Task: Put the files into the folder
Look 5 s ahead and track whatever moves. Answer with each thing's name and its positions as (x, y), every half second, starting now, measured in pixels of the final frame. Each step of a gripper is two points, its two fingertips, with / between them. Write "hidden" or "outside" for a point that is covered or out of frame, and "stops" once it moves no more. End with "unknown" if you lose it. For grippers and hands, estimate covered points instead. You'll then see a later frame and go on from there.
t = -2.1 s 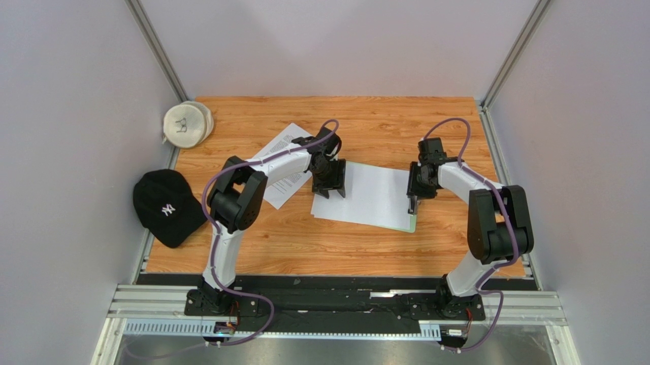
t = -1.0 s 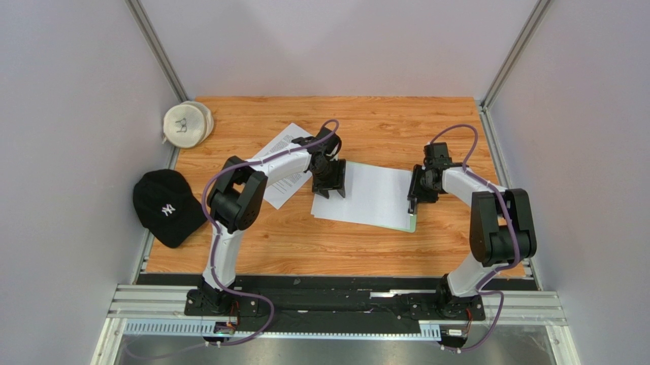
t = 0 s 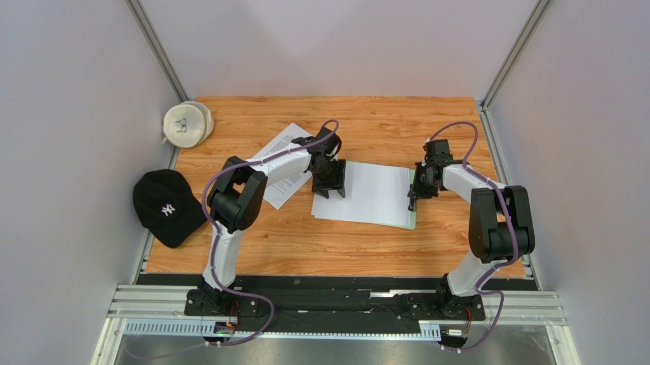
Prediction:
robot's left gripper: (329, 197)/(344, 196) (327, 197)/(342, 196) (327, 197)/(342, 196) (334, 197)/(348, 197) (332, 195)/(348, 196) (339, 195)/(353, 196) (344, 198)/(358, 198) (353, 200)/(367, 199) (355, 201)/(368, 199) (355, 201)/(370, 199) (333, 192)/(352, 190)
robot's right gripper: (411, 196)/(413, 197) (407, 193)/(411, 194) (408, 192)/(411, 193) (408, 192)/(411, 193) (408, 194)/(411, 195) (408, 194)/(411, 196) (408, 194)/(411, 196) (408, 195)/(411, 196) (407, 195)/(412, 197) (404, 198)/(419, 203) (405, 182)/(424, 188)

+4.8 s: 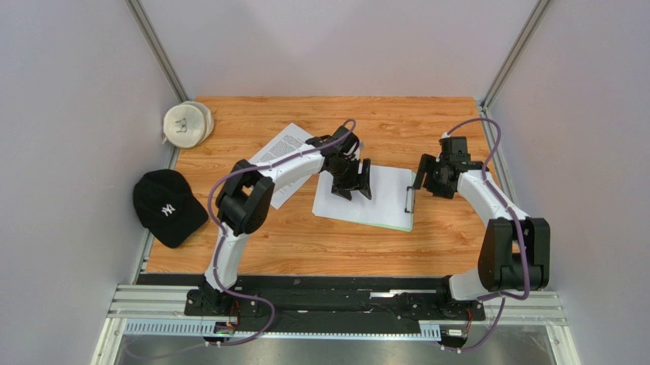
printed paper sheet: (284, 165) (284, 165) (284, 165) (284, 165) (276, 167) (272, 168) (272, 169) (272, 172) (274, 177) (275, 179) (277, 183)
robot's left gripper: (351, 198)/(370, 197) (270, 168)/(286, 158) (274, 168)/(287, 158) (275, 172)/(288, 162) (275, 171)/(288, 161) (276, 164)/(293, 157) (270, 161)/(285, 154) (258, 194)/(273, 185) (266, 205)/(279, 194) (256, 197)/(274, 184) (266, 207)/(281, 191)
robot's right gripper: (413, 188)/(432, 194) (347, 154)/(363, 158) (329, 144)/(342, 146) (333, 150)/(338, 150) (329, 149)/(329, 149) (319, 147)/(319, 147) (311, 156)/(321, 159) (289, 190)/(302, 195) (280, 206)/(293, 210) (280, 210)/(294, 212) (280, 214)/(295, 217)

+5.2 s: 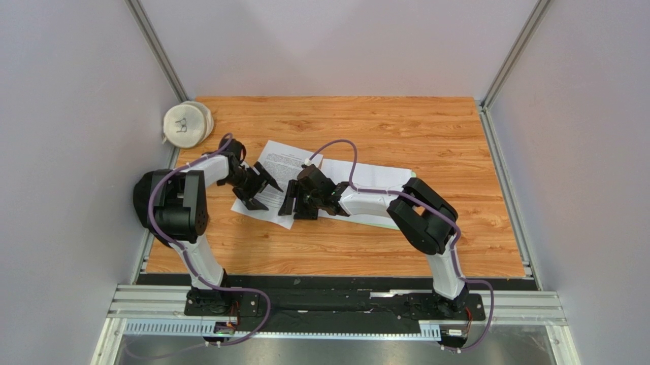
printed paper sheet: (277, 185) (278, 185) (280, 187) (274, 188) (262, 188) (252, 190) (249, 190) (250, 192) stops
robot's left gripper: (268, 208)/(282, 191) (269, 210)/(282, 193) (271, 212)/(284, 194) (272, 213)/(284, 195) (272, 213)/(285, 195) (271, 213)/(284, 196) (255, 196)/(270, 180) (260, 202)/(273, 184) stops
robot's right gripper: (280, 214)/(295, 217) (289, 216)/(306, 219) (281, 217)/(298, 220) (278, 212)/(294, 216) (272, 210)/(290, 210) (279, 204)/(297, 204) (280, 213)/(301, 212) (275, 214)/(296, 210) (265, 216)/(286, 212) (267, 213)/(283, 213) (268, 204)/(285, 204)

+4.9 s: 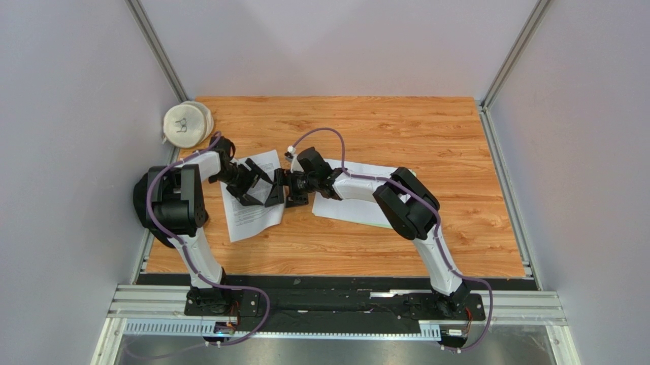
printed paper sheet: (253, 195) (257, 195) (262, 192) (311, 208) (338, 203) (347, 194) (357, 192) stops
robot's left gripper: (263, 203)/(275, 185) (263, 204)/(276, 186) (257, 187)/(271, 171) (258, 175)/(275, 162) (281, 179)/(298, 169) (284, 184)/(302, 176) (297, 190)/(313, 181) (301, 186)/(317, 176) (303, 184)/(318, 174) (300, 180)/(317, 172) (297, 191)/(315, 186)
robot's right gripper: (266, 205)/(283, 206) (271, 206)/(287, 206) (283, 205)/(283, 205) (351, 208)/(351, 208) (376, 188)/(376, 188) (380, 177)/(380, 176) (388, 174)/(388, 174) (393, 174)/(393, 174) (391, 178)/(393, 170) (384, 164)/(400, 148) (374, 229)/(397, 226)

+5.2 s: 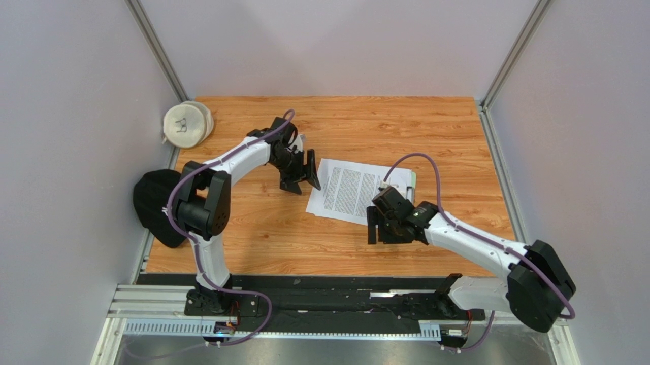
robot's left gripper: (302, 193)/(320, 188) (303, 191)/(321, 187) (305, 187)/(323, 183) (332, 182)/(348, 178) (350, 184)/(365, 179) (355, 187)/(370, 182) (357, 188)/(371, 183) (357, 188)/(371, 183) (361, 183)/(375, 180) (360, 189)/(373, 184) (360, 189)/(373, 185)
robot's right gripper: (370, 241)/(392, 240) (364, 234)/(385, 235) (370, 225)/(395, 227) (385, 194)/(413, 200) (399, 195)/(407, 197) (400, 197)/(416, 201) (407, 197)/(418, 200) (407, 197)/(417, 199) (409, 197)/(414, 198) (406, 195)/(410, 197) (403, 195)/(407, 197)

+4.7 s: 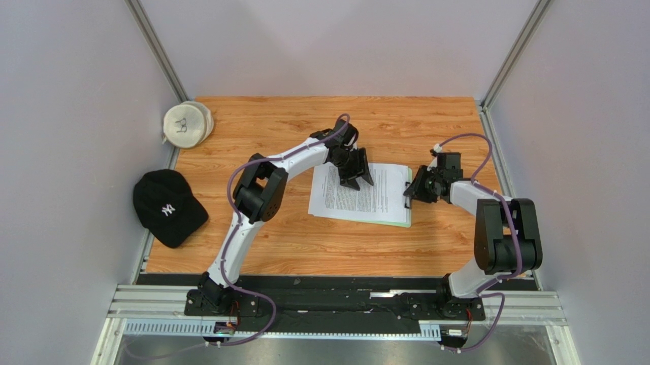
robot's left gripper: (360, 189)/(373, 184) (362, 190)/(375, 185) (368, 192)/(383, 187) (338, 172)/(357, 168) (305, 167)/(327, 164) (296, 179)/(319, 175) (306, 186)/(329, 183) (313, 184)/(336, 182) (312, 185)/(336, 184) (312, 185)/(337, 183) (296, 179)/(321, 178)

